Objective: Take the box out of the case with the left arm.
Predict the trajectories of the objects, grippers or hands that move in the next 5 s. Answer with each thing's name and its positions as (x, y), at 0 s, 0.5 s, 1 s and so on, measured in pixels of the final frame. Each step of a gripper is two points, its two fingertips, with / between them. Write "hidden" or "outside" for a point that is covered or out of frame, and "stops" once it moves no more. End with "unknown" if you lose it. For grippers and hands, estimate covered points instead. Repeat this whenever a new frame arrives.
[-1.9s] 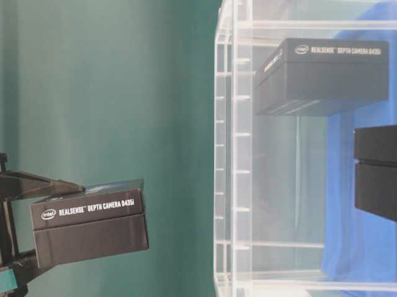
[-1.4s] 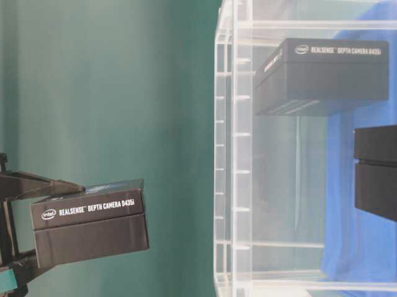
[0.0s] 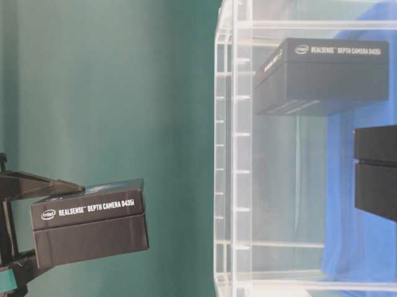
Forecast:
black RealSense camera box: (89, 223) (97, 232) (66, 265) (69, 284) (72, 290) (78, 291) (192, 293) (301, 293) (381, 293) hidden hidden
robot's left gripper: (85, 237)/(77, 192) (91, 246)/(85, 198) (58, 280)/(51, 220) outside/(8, 290) outside outside outside outside outside outside outside

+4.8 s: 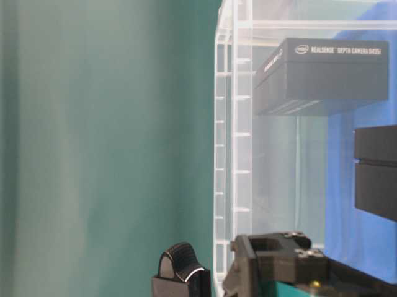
robot's left gripper: outside outside outside outside outside outside outside outside outside/(151, 235) (177, 186)/(166, 111) (201, 118)/(189, 41)

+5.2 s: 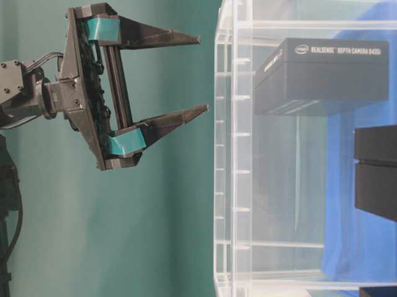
black RealSense camera box: (322, 77) (322, 77) (322, 77) (322, 77) (322, 77) (322, 77) (322, 77) (322, 77) (322, 78) (323, 79) (304, 82)
robot's left gripper: (205, 113)/(193, 37) (205, 116)/(194, 40) (207, 117)/(196, 42) (228, 113)/(217, 40) (255, 118)/(244, 47) (265, 121)/(254, 49) (275, 121)/(265, 50) (295, 119)/(284, 47) (295, 106)/(289, 59) (296, 107)/(289, 60) (286, 113)/(281, 66)

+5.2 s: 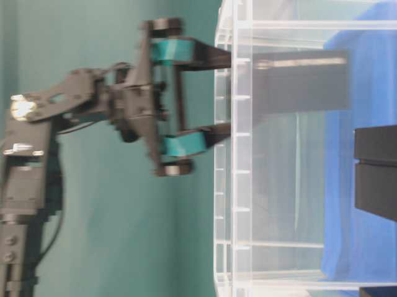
black RealSense camera box: (292, 83) (195, 76) (153, 78) (153, 78) (146, 67) (134, 48) (119, 27) (114, 15) (155, 14) (259, 28) (367, 47)
robot's left gripper: (254, 113)/(249, 65) (165, 103)/(156, 56) (144, 109)/(135, 62) (144, 110)/(136, 63) (144, 110)/(136, 63) (130, 99)/(120, 47) (111, 75)/(96, 1) (100, 66)/outside (113, 67)/outside (257, 65)/outside (366, 101)/(352, 14)

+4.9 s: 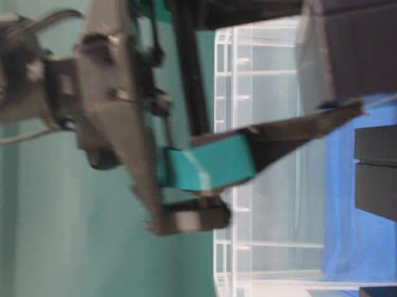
black RealSense camera box: (366, 48) (371, 41) (378, 28) (380, 26) (383, 24) (385, 21) stops
robot's left gripper: (348, 100)/(335, 11) (365, 88)/(349, 4) (374, 73)/outside (393, 89)/outside (373, 103)/outside (216, 89)/outside (208, 120)/outside outside/(135, 219) outside outside outside

